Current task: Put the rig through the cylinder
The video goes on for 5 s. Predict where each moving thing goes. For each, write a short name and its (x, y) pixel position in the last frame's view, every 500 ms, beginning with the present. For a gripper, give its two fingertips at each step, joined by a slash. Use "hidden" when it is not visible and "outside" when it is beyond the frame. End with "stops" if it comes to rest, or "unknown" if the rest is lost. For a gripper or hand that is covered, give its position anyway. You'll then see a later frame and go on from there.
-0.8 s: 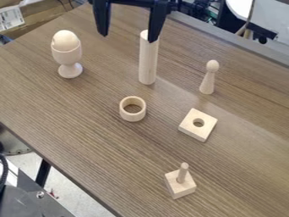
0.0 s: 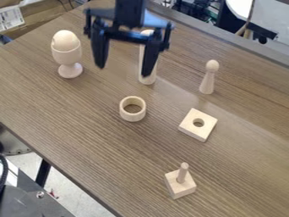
wooden ring: (133, 109) (133, 109) (133, 109) (133, 109) (133, 108) (133, 107) (130, 99) (131, 75) (152, 22) (168, 17) (154, 18)
black robot gripper: (101, 68)/(145, 77) (100, 94)/(141, 102) (107, 111)/(144, 118) (107, 112)/(143, 119) (109, 112)/(145, 118) (113, 115)/(148, 121) (112, 107)/(146, 112) (112, 81)/(148, 87) (132, 28)/(169, 36) (150, 22)/(183, 29) (137, 22)/(168, 29)

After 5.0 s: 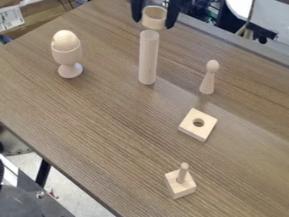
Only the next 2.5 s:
wooden ring: (154, 18) (150, 23) (149, 28) (149, 28) (149, 29) (149, 31)
black robot gripper: (137, 22)/(168, 29) (133, 28)/(164, 35) (131, 33)/(162, 39) (131, 33)/(162, 39) (131, 34)/(163, 40) (131, 36)/(164, 42)

